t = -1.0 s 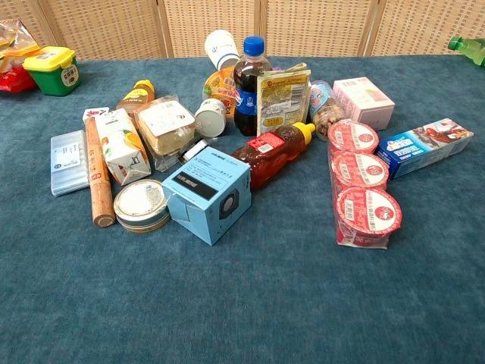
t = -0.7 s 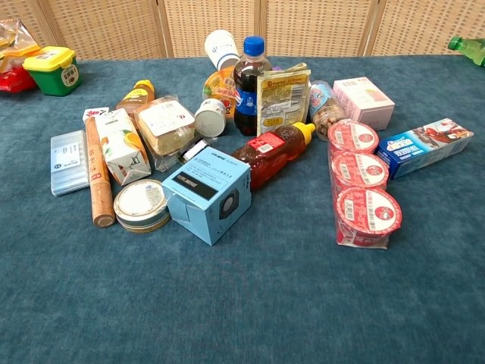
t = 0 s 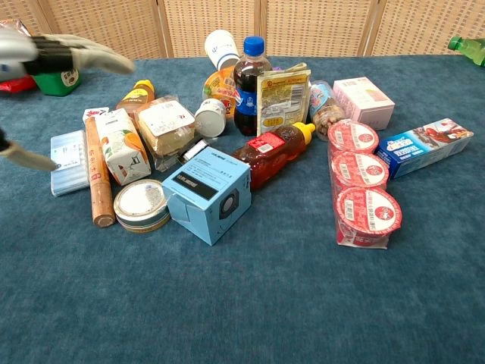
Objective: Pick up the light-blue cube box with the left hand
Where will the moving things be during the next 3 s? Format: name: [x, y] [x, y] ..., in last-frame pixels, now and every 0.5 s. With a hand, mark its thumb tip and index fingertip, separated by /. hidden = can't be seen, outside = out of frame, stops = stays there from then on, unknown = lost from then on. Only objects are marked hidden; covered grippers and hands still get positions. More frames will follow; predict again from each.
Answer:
light-blue cube box: [207, 194] [207, 194] [207, 194] [205, 197] [211, 171] [211, 105] [216, 74]
left robot hand: [56, 167]/[134, 69] [143, 195]/[240, 116] [181, 217]/[274, 143] [196, 222]/[268, 169] [205, 195]/[247, 155] [205, 130]/[247, 80] [210, 101]/[252, 43]

